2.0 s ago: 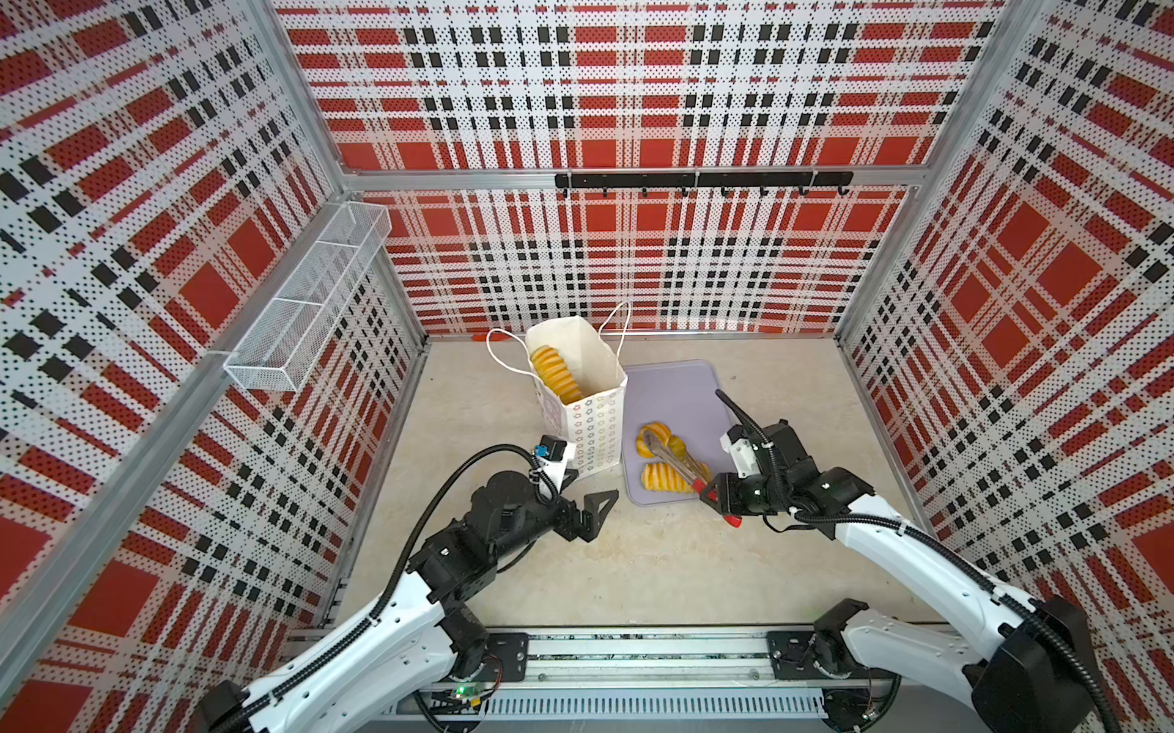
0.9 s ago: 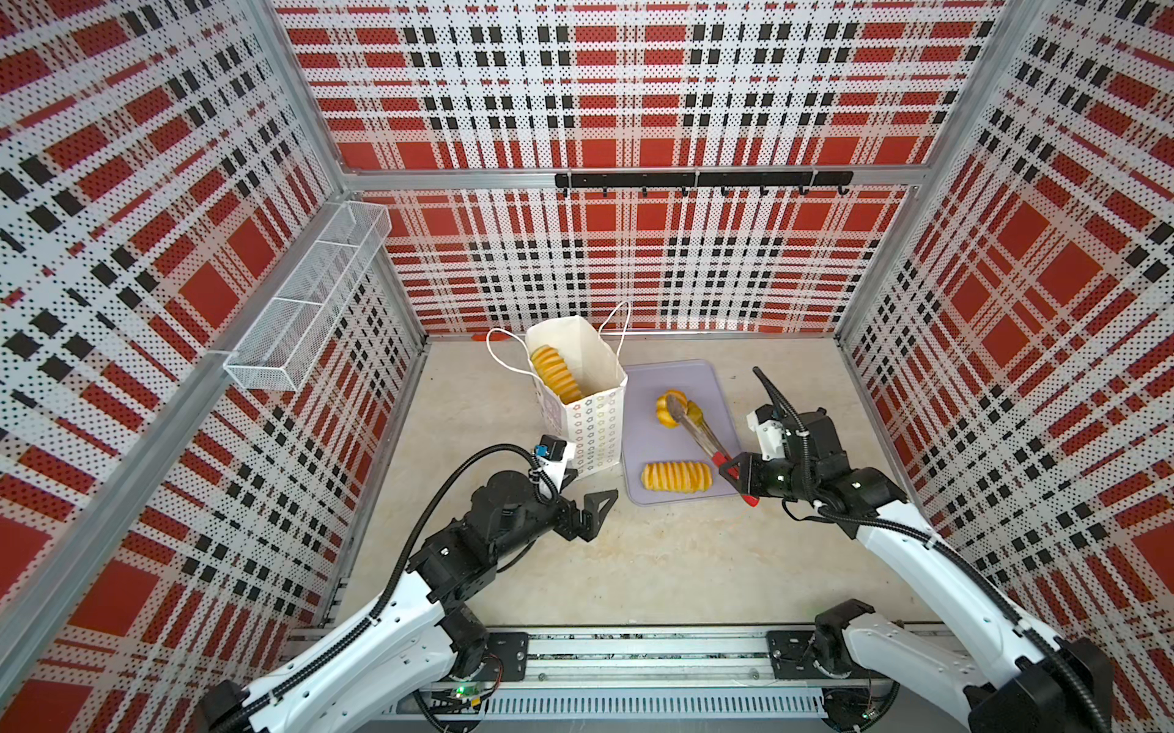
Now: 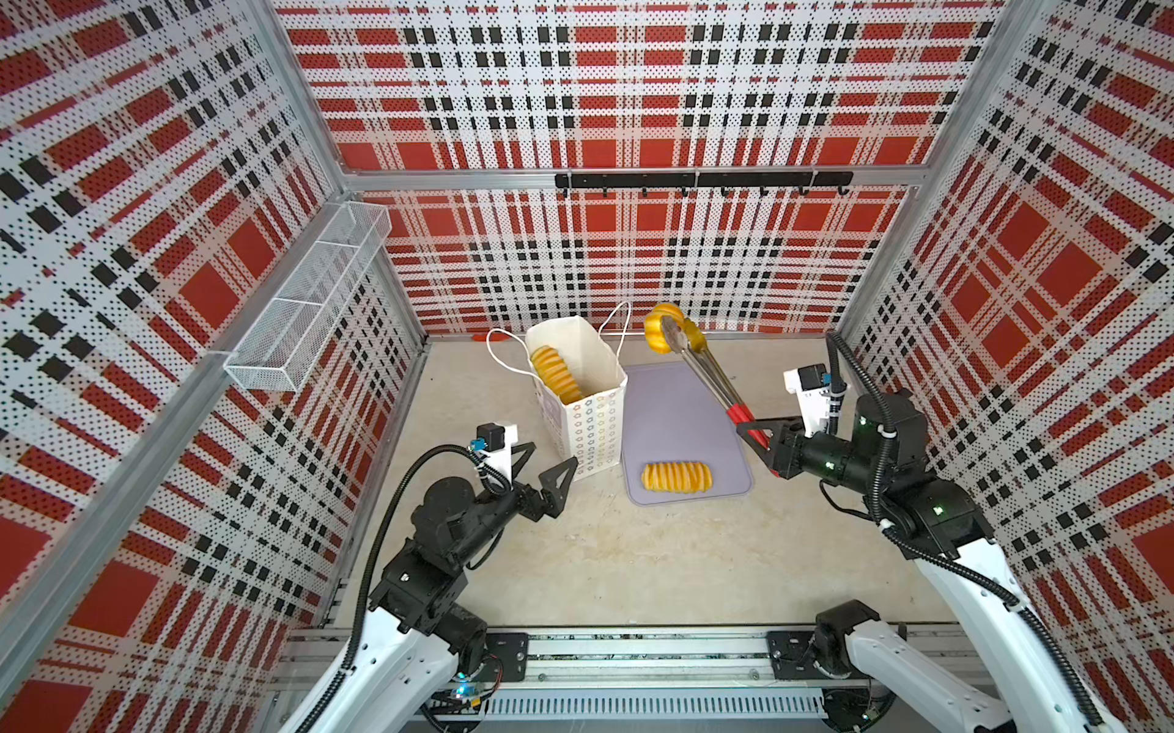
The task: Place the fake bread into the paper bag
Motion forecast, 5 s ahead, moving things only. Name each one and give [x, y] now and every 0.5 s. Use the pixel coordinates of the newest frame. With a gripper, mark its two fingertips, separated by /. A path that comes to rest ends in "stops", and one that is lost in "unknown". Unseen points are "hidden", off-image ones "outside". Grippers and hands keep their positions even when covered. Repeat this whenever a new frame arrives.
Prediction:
red-handled metal tongs: [712, 377] [688, 379] [657, 381] [652, 382] [648, 382] [644, 383] [635, 391] [629, 394] [629, 391] [629, 390] [664, 400]
ring-shaped fake bread: [671, 330] [637, 330] [598, 337] [594, 340] [591, 342] [587, 345] [587, 358] [585, 363] hidden hidden [598, 396]
robot's left gripper: [534, 445]/[576, 460] [526, 442]/[567, 453] [512, 438]/[556, 446] [509, 438]/[553, 444] [506, 438]/[549, 443] [502, 438]/[546, 442] [501, 438]/[545, 441] [501, 438]/[545, 441] [502, 438]/[546, 441] [503, 438]/[546, 442] [523, 443]/[565, 453]
robot's right gripper: [738, 427]/[747, 425] [720, 422]/[726, 418] [691, 421]/[697, 416] [693, 416]/[700, 410] [697, 405]/[704, 398] [678, 421]/[684, 415] [667, 429]/[674, 424] [664, 430]/[674, 424] [662, 431]/[673, 424] [662, 429]/[673, 421] [688, 432]/[699, 423]

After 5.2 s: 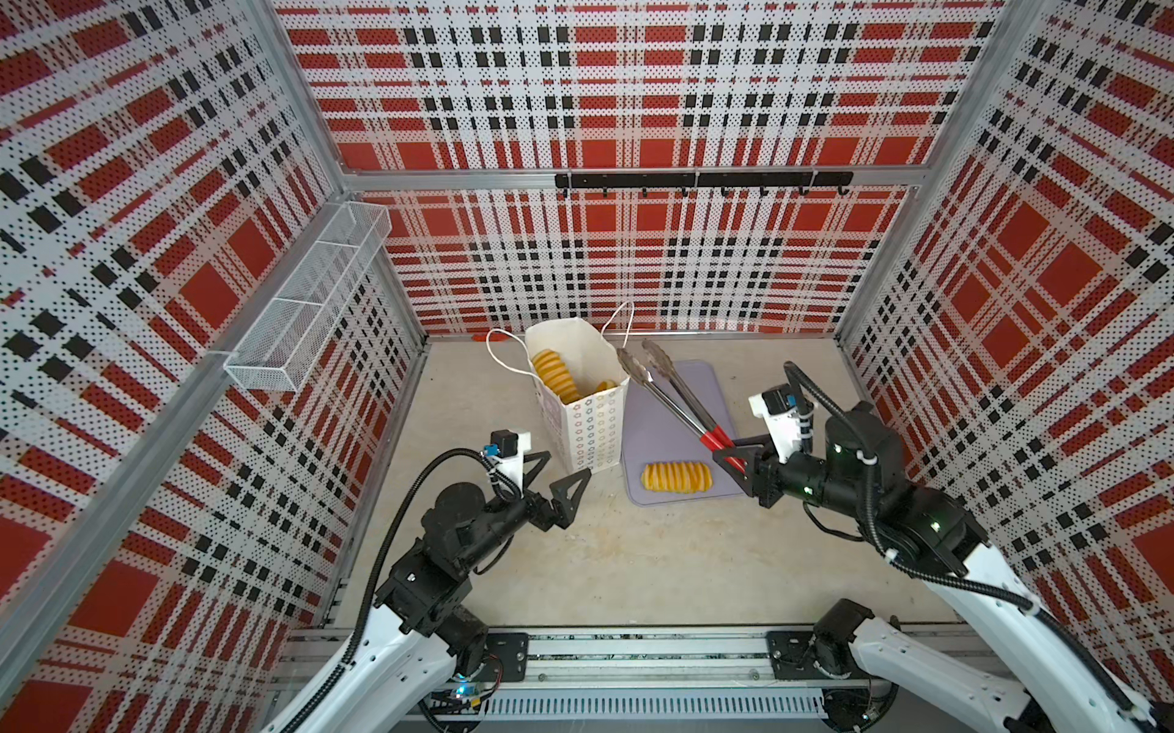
red-handled metal tongs: [684, 405] [716, 443] [717, 435] [723, 450] [726, 475] [719, 481] [711, 480] [704, 479] stops
robot's left gripper: [550, 455]/[590, 472] [598, 487]/[635, 514] [607, 481]/[644, 513] [605, 479]/[642, 511] stops
robot's right gripper: [713, 455]/[724, 447] [753, 499]/[766, 494] [749, 483]/[763, 473] [766, 485]/[778, 469] [775, 511]/[782, 494] [767, 512]/[772, 495] [764, 506]/[769, 489] [761, 504]/[765, 487] [755, 502]/[759, 485] stops

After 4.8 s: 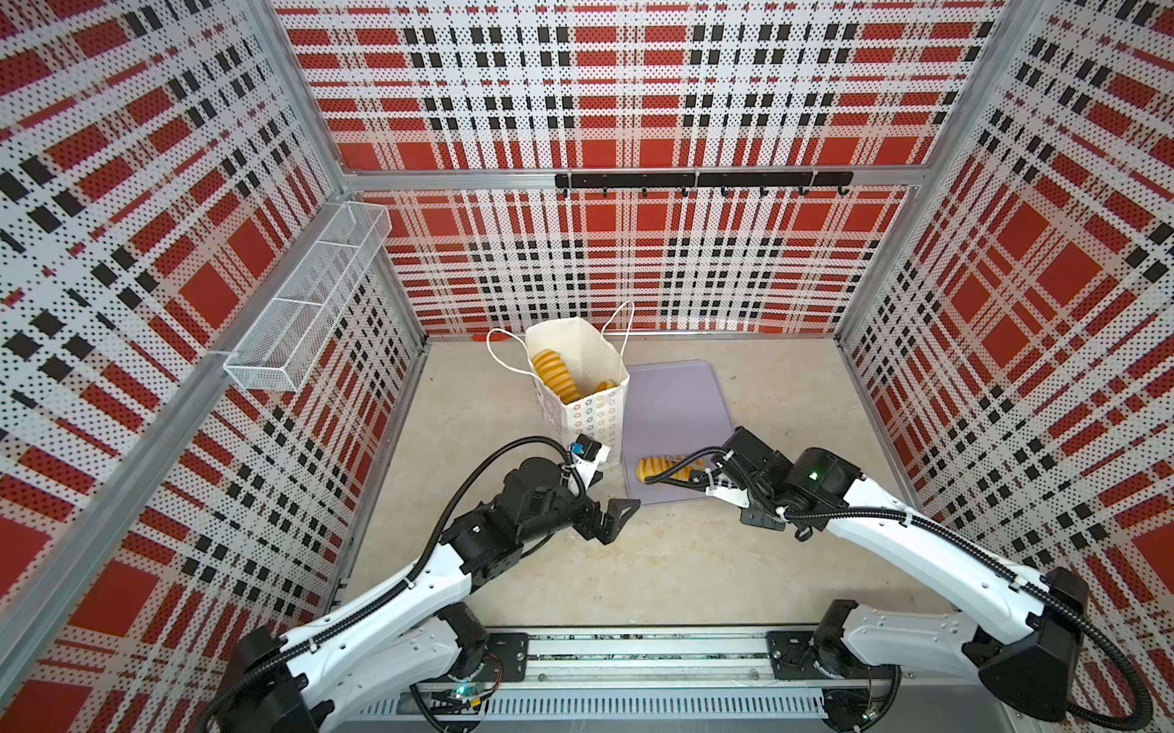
red-handled metal tongs: [695, 475] [710, 467] [730, 440] [728, 418] [681, 406] [652, 399] [640, 396] [641, 395] [642, 390] [692, 378] [718, 392]
long ridged fake bread: [670, 469] [673, 454] [676, 409] [662, 374] [613, 361] [590, 360] [585, 362] [590, 384] [593, 394] stops
robot's left gripper: [602, 475]/[638, 503] [599, 471]/[635, 499] [562, 442]/[601, 466] [530, 425]/[571, 442] [507, 417]/[548, 423] [490, 411]/[532, 411] [489, 410]/[530, 409] [488, 410]/[528, 409] [489, 414]/[528, 412] [487, 417]/[526, 414] [489, 424]/[526, 419]
robot's right gripper: [753, 495]/[755, 483] [762, 489]/[765, 480] [791, 479]/[797, 470] [788, 468]/[797, 457] [731, 447]/[738, 435] [698, 435]/[705, 424] [682, 430]/[690, 418] [676, 433]/[686, 418] [681, 430]/[691, 416] [729, 431]/[739, 422] [748, 446]/[759, 442]

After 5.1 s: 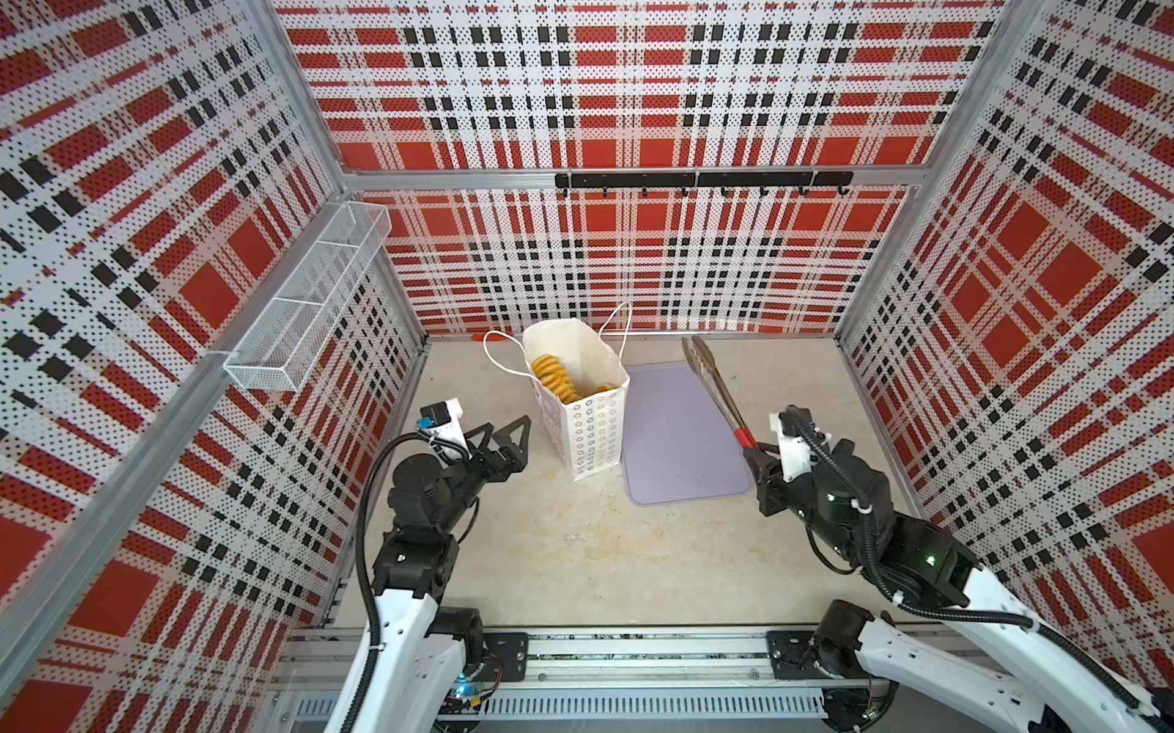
red-handled metal tongs: [721, 396] [707, 414] [696, 424] [691, 430] [688, 436] stops
robot's left gripper: [490, 426]/[526, 419] [489, 427]/[525, 419] [483, 429]/[518, 420] [477, 437]/[512, 424] [480, 439]/[514, 426] [480, 440]/[514, 427] [471, 439]/[504, 423] [436, 429]/[465, 406] [394, 439]/[425, 410] [420, 437]/[465, 417] [430, 440]/[477, 424]
robot's right gripper: [743, 451]/[754, 447] [726, 455]/[736, 453] [709, 451]/[718, 450] [700, 454]/[710, 453] [695, 462]/[708, 462] [687, 458]/[710, 458] [730, 420]/[762, 421] [783, 409]/[832, 414] [777, 426]/[824, 430] [780, 433]/[828, 437] [777, 438]/[824, 441]

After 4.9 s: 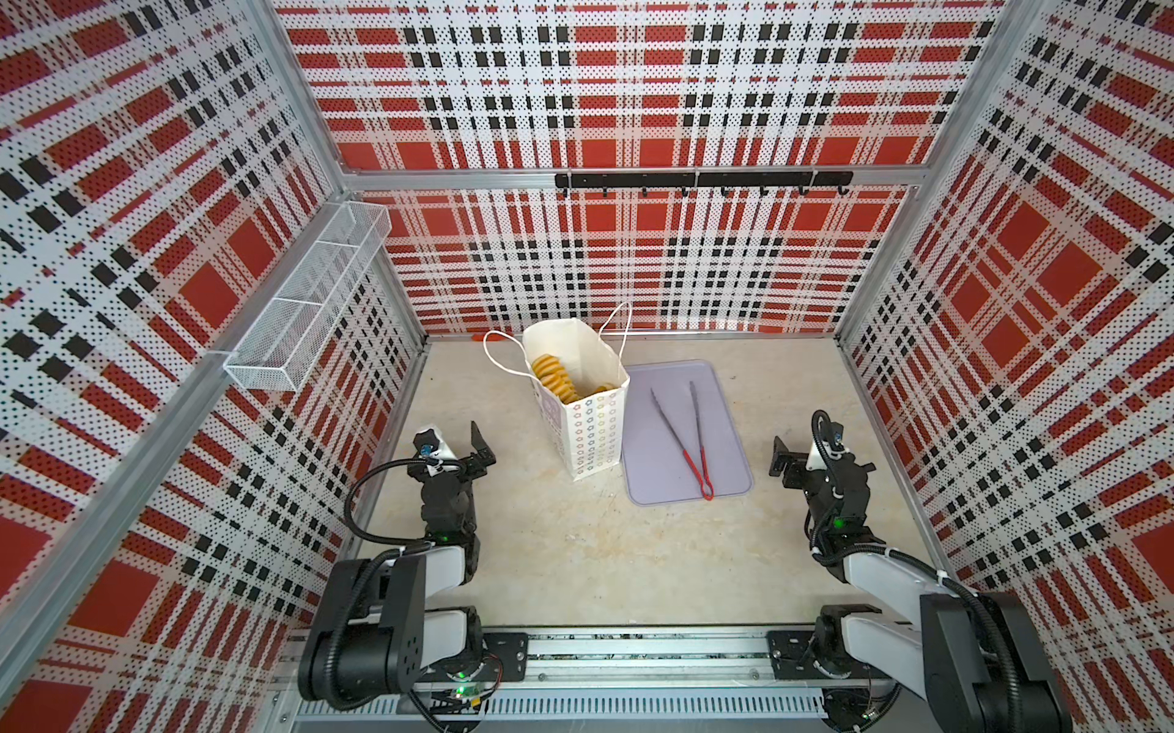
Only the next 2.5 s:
robot's right gripper: [778, 439]/[825, 443] [772, 434]/[818, 436] [766, 429]/[811, 430] stops

